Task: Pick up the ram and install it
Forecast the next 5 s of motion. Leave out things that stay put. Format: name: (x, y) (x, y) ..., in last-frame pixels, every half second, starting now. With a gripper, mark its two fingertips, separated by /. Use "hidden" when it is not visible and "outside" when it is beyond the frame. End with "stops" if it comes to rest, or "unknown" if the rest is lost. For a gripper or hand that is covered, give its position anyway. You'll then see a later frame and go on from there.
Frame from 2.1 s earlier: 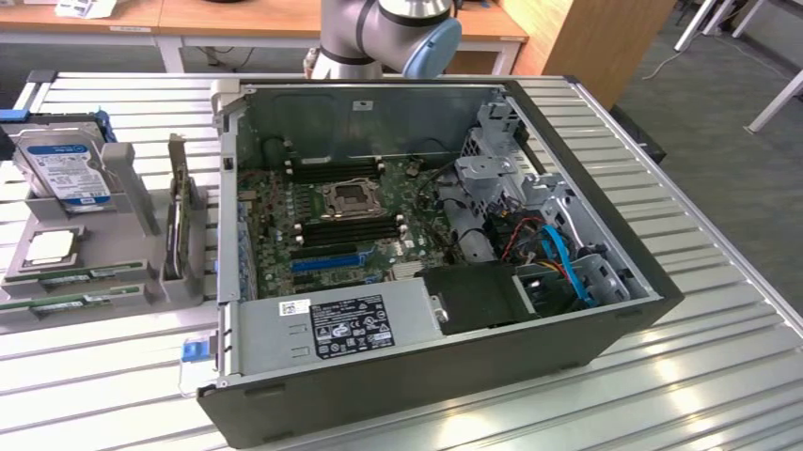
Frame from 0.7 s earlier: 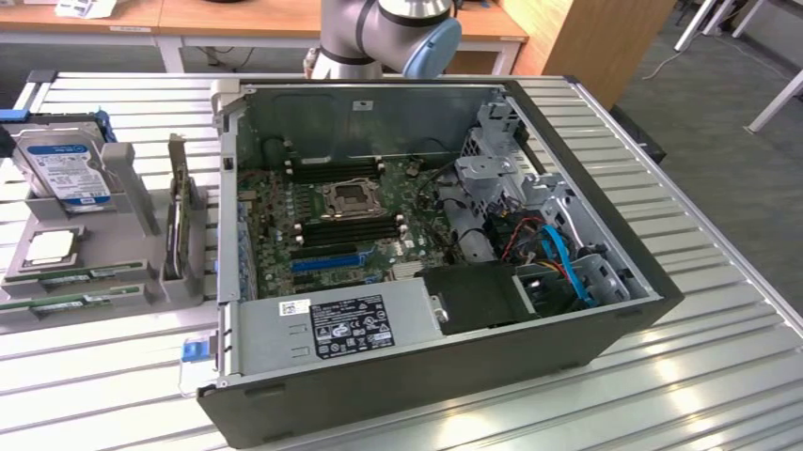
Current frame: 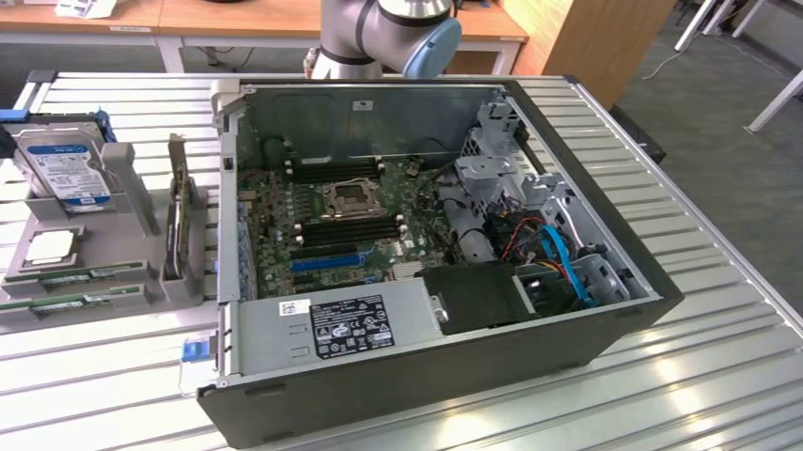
gripper: (9, 153)/(9, 153) (12, 156)/(12, 156) (14, 159)/(14, 159) (14, 159)/(14, 159) (14, 159)/(14, 159) (15, 156)/(13, 162) (16, 154)/(12, 165) (18, 155)/(13, 166) (22, 163)/(18, 174) (25, 167)/(21, 178) (27, 170)/(23, 181)

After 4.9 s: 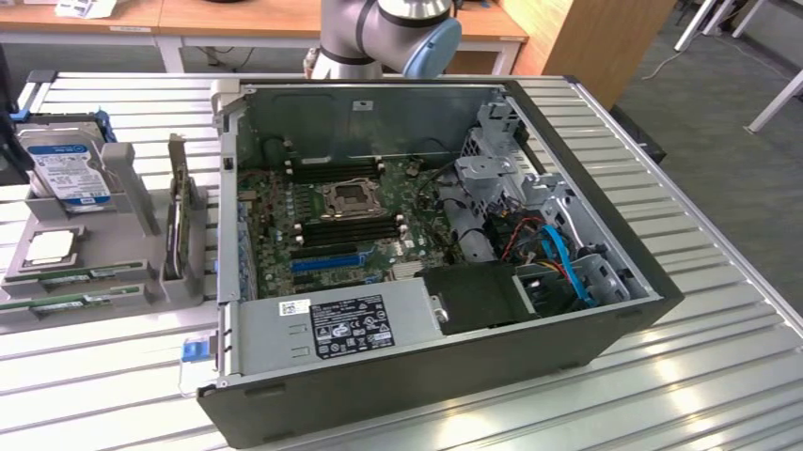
gripper: (27, 169)/(23, 180) (29, 173)/(25, 184) (34, 180)/(30, 191) (37, 185)/(33, 196) (40, 189)/(36, 200) (45, 197)/(42, 208) (50, 205)/(47, 215) (53, 209)/(50, 220) (56, 213)/(53, 224) stops

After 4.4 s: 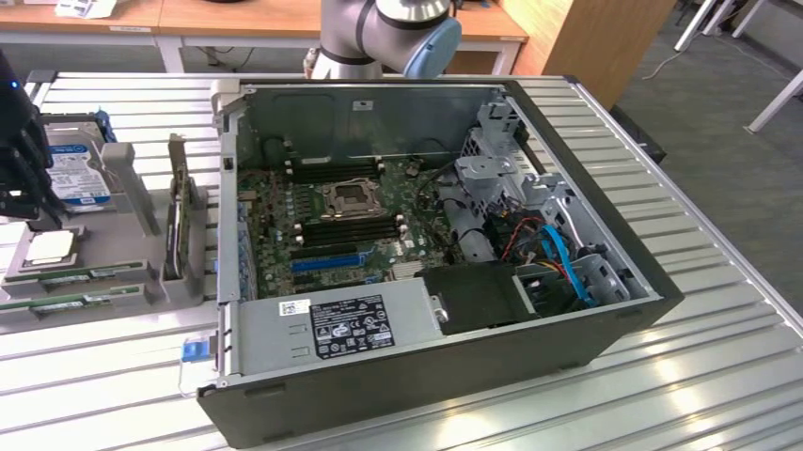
gripper: (56, 215)/(53, 225) (57, 214)/(53, 226) (57, 212)/(53, 228) (57, 215)/(52, 232) (56, 216)/(52, 233) (57, 217)/(52, 234) (59, 220)/(54, 237) stops

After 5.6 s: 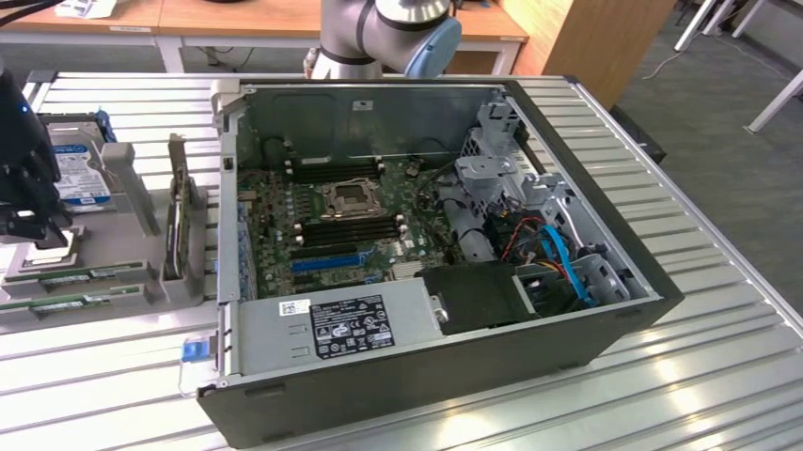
gripper: (63, 226)/(59, 243) (65, 229)/(60, 246) (68, 234)/(64, 250) (70, 237)/(66, 254) (72, 240)/(68, 257) (73, 242)/(69, 259) stops

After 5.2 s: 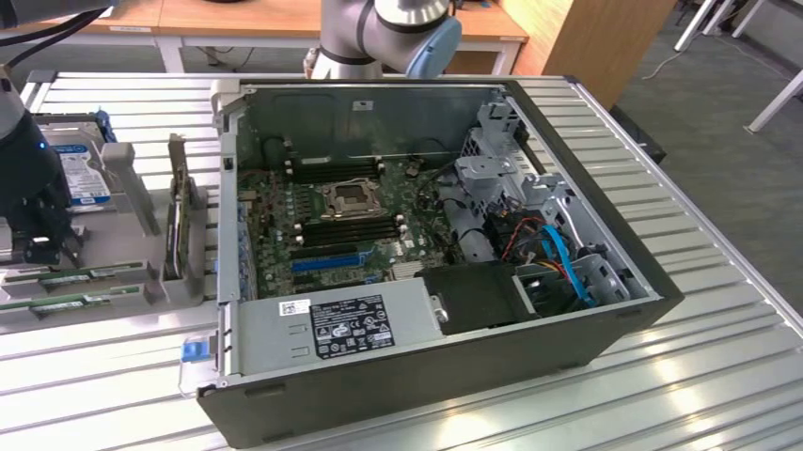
gripper: (73, 249)/(69, 265) (74, 250)/(70, 266) (75, 251)/(71, 268) (76, 253)/(72, 269) (77, 255)/(73, 271) (78, 256)/(74, 273) (79, 258)/(75, 274) (80, 259)/(76, 275) stops

